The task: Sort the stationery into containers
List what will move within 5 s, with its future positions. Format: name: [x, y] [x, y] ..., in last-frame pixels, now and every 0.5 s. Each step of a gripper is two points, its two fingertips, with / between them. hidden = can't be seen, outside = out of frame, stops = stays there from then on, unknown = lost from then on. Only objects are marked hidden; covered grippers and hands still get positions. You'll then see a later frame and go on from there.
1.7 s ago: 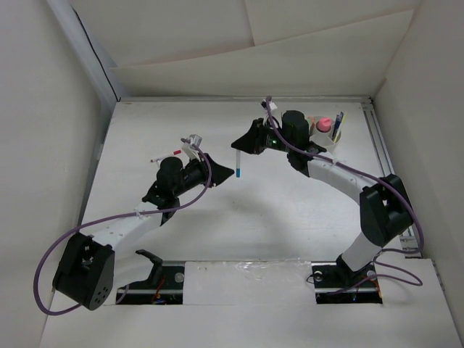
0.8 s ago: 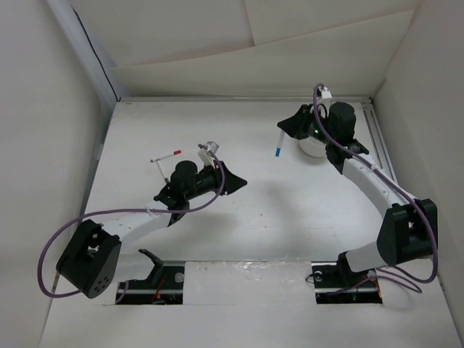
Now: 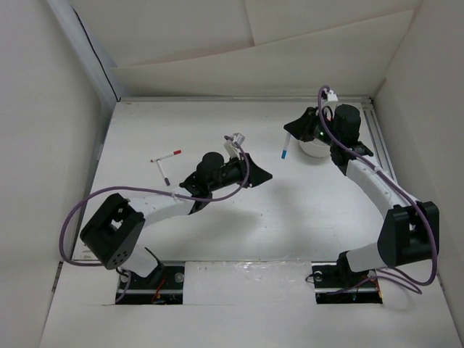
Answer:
white marker with blue cap: [286, 143] [289, 143] [289, 144] [282, 147] [299, 144] [323, 139] hidden hidden hidden hidden hidden
robot's left gripper: [268, 174]/[272, 175] [273, 176]/[277, 175] [282, 167]/[285, 167] [286, 171]/[288, 171] [277, 173]/[279, 173] [276, 173]/[278, 173] [274, 175]/[276, 175] [272, 176]/[274, 176] [269, 173]/[271, 173] [251, 163]/[258, 162] [228, 162]/[236, 158]
robot's right gripper: [284, 126]/[286, 126] [285, 126]/[287, 125] [286, 128]/[288, 128] [274, 132]/[276, 132] [320, 120]/[323, 121] [329, 121]/[331, 122] [334, 119]/[337, 120] [338, 117]/[341, 118] [332, 118]/[345, 124] [323, 112]/[338, 118] [296, 132]/[296, 132]

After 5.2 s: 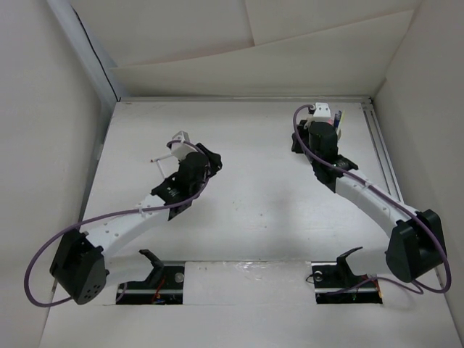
white marker with purple cap: [162, 173] hidden hidden hidden hidden hidden hidden [207, 159] [221, 160] stops
robot's left gripper: [210, 160]/[218, 155] [178, 175]/[184, 168] [168, 186]/[175, 177] [164, 186]/[170, 179] [165, 182]/[168, 178] [164, 180]/[167, 178] [185, 180]/[188, 178] [208, 172]/[211, 171] [218, 173]/[220, 173] stops
robot's right gripper: [293, 134]/[293, 134] [286, 138]/[293, 138] [286, 138]/[293, 138] [285, 139]/[293, 138] [287, 138]/[294, 138] [296, 131]/[303, 131] [276, 137]/[290, 135] [239, 153]/[249, 148] [226, 153]/[232, 149] [221, 153]/[225, 150] [233, 145]/[238, 140]

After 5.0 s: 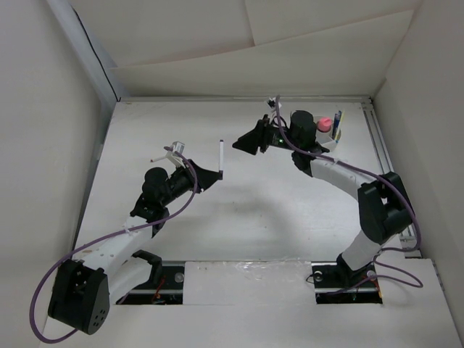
white marker with purple cap: [221, 159] [221, 159] [221, 160] [224, 159] [256, 150] [326, 131] [334, 140] [335, 137] [330, 133] [326, 139] [326, 139]
robot's left gripper: [219, 173]/[221, 173] [219, 173]/[221, 173] [219, 173]/[221, 174] [218, 175]/[225, 175] [217, 175]/[225, 175] [216, 175]/[223, 174] [212, 178]/[219, 175] [209, 178]/[217, 174] [205, 175]/[213, 170] [190, 174]/[198, 164] [172, 164]/[178, 151]
robot's right gripper: [232, 145]/[237, 140] [218, 145]/[221, 141] [218, 145]/[218, 144] [220, 144]/[221, 143] [255, 132]/[256, 131] [335, 115]/[337, 116] [345, 125]/[347, 127] [347, 121]/[349, 123] [339, 119]/[341, 120] [332, 116]/[347, 124] [323, 120]/[340, 127]

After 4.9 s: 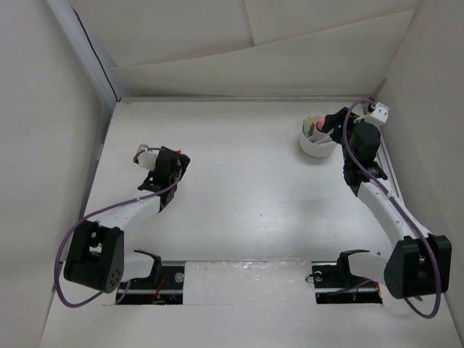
robot's left gripper: [177, 168]/[184, 155] [162, 164]/[166, 152] [166, 165]/[168, 155] [166, 164]/[168, 154] [165, 162]/[166, 151] [166, 155]/[166, 153] [168, 155]/[168, 152] [172, 171]/[173, 169] [160, 156]/[163, 147] [150, 155]/[153, 146] [152, 159]/[156, 150]
robot's right gripper: [328, 115]/[345, 123] [301, 131]/[318, 135] [299, 136]/[315, 139] [299, 136]/[315, 138] [297, 137]/[313, 139] [298, 137]/[315, 138] [301, 137]/[318, 138] [294, 142]/[310, 143] [287, 144]/[303, 145] [284, 145]/[300, 145] [283, 145]/[299, 145]

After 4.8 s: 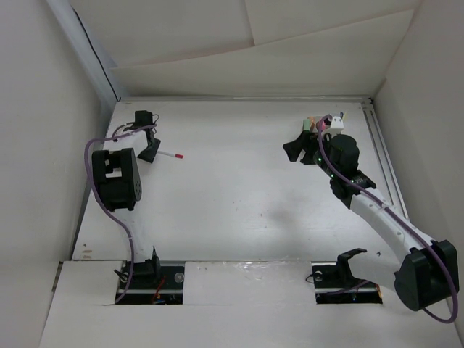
white marker with red cap: [168, 154] [168, 154] [168, 154] [168, 153] [174, 157] [184, 166] [198, 169] [210, 168] [215, 169] [217, 174] [219, 174]
robot's left gripper: [151, 160]/[155, 151] [155, 157]/[157, 152] [155, 154]/[158, 147] [156, 151]/[158, 146] [159, 148]/[161, 146] [176, 160]/[178, 158] [186, 153]/[189, 150] [202, 151]/[205, 150] [208, 152]/[210, 151] [211, 156]/[213, 156] [211, 156]/[214, 156]
robot's right gripper: [283, 145]/[299, 145] [281, 146]/[297, 145] [280, 146]/[296, 145] [280, 146]/[296, 145] [280, 146]/[296, 145] [280, 146]/[296, 145] [267, 152]/[282, 150] [235, 166]/[246, 158] [222, 164]/[230, 155] [213, 168]/[218, 162] [211, 164]/[212, 163]

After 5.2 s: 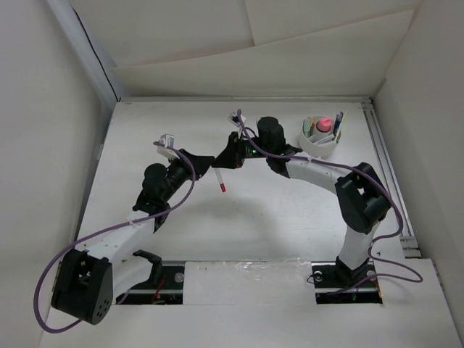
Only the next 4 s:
white marker with red cap: [219, 174] [233, 164] [287, 128] [320, 122] [324, 129] hidden hidden hidden hidden
robot's left gripper: [211, 157]/[213, 156] [205, 155]/[213, 154] [202, 161]/[214, 158] [211, 168]/[222, 167] [213, 169]/[224, 169] [213, 169]/[224, 169] [212, 170]/[225, 169] [216, 171]/[227, 172] [222, 174]/[230, 175]
robot's right gripper: [211, 164]/[212, 164] [216, 162]/[216, 161] [279, 120]/[280, 120] [327, 112]/[329, 113] [334, 117]/[336, 118] [325, 117]/[331, 121] [322, 115]/[344, 127] [289, 146]/[314, 149] [279, 168]/[304, 167]

